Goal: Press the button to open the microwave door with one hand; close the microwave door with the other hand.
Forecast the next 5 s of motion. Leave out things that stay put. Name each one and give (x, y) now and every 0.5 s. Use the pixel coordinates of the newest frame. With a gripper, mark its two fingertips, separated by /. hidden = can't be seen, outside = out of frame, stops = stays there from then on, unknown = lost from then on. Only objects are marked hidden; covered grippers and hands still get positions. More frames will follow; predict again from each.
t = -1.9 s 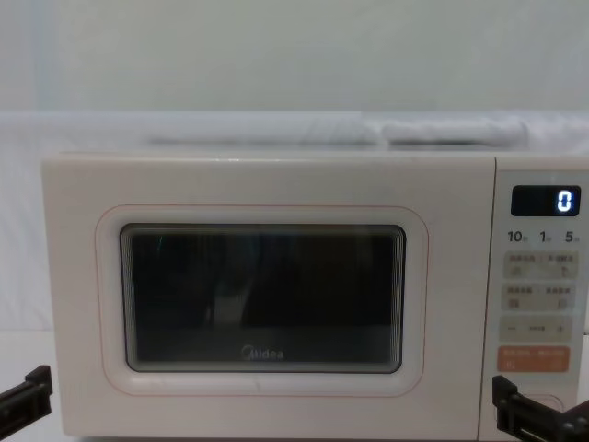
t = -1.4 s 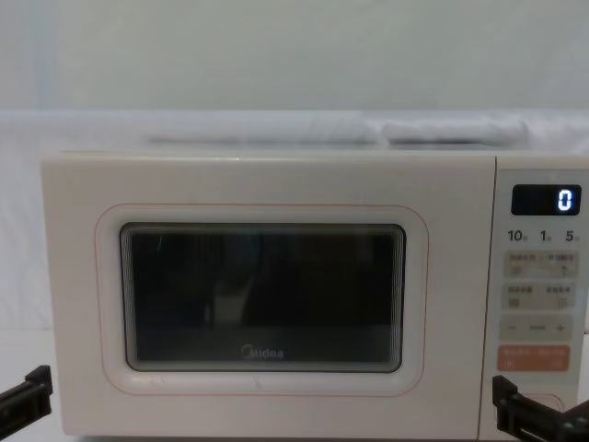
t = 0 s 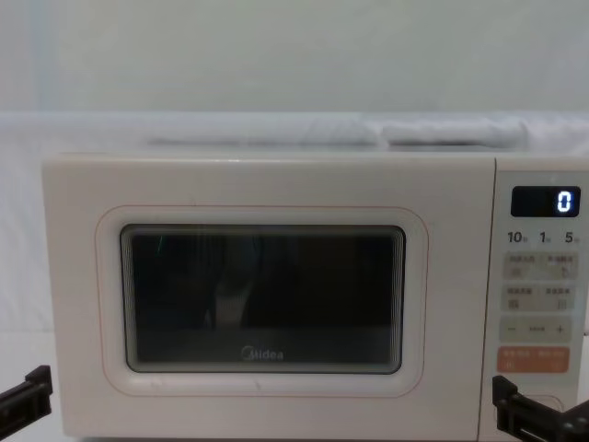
right gripper: (501, 388)/(587, 368) (503, 386)/(587, 368) (516, 383)/(581, 370) (540, 382)/(566, 376) (551, 382)/(561, 378) (552, 385)/(563, 382) (540, 401)/(550, 397) (528, 416)/(537, 412) (520, 426)/(529, 423) (530, 417)/(539, 414) (531, 411)/(540, 408)

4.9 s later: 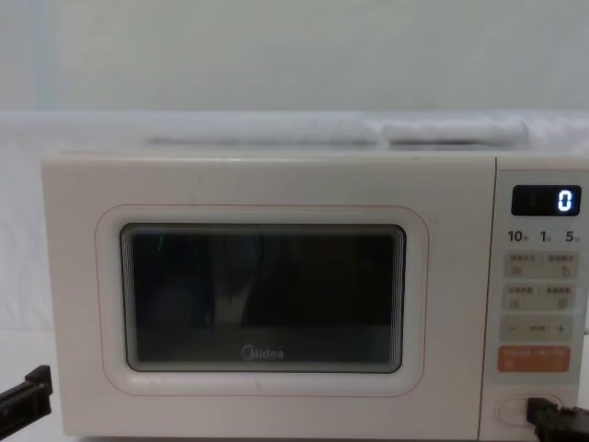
white microwave door with window: (271, 296) (271, 296) (269, 296) (266, 296) (270, 300) (225, 309) (102, 310) (43, 308) stops
right gripper: (532, 411)/(541, 408) (526, 413)/(536, 410) (520, 413)/(530, 411) (514, 410)/(524, 407) (507, 407)/(518, 405) (506, 408)/(516, 405) (515, 415)/(526, 412) outside outside outside outside

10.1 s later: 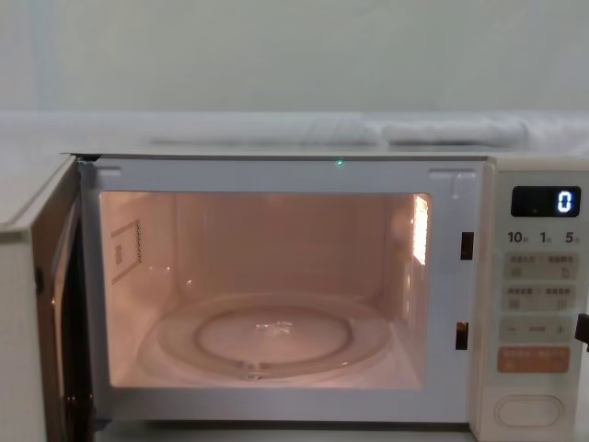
white microwave door with window: (43, 308) (43, 308) (161, 311) (239, 310) (269, 306) (280, 303) (279, 301) (277, 299) (274, 298) stops
left gripper: outside outside (166, 271)/(156, 262) (250, 273)/(240, 264) (354, 244)/(343, 237) (408, 200)/(397, 195) (458, 193)/(445, 189) (458, 194)/(446, 191) (459, 196)/(447, 193) (465, 192)/(453, 190) (472, 188)/(460, 185)

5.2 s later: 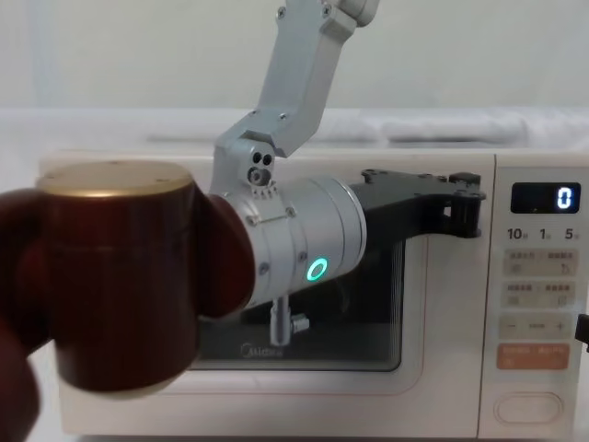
left gripper: (475, 186)/(463, 183) (411, 221)/(398, 217) (247, 269)/(233, 263) (49, 300)/(38, 295) outside outside outside outside outside (16, 381)/(0, 372) (26, 382)/(0, 373)

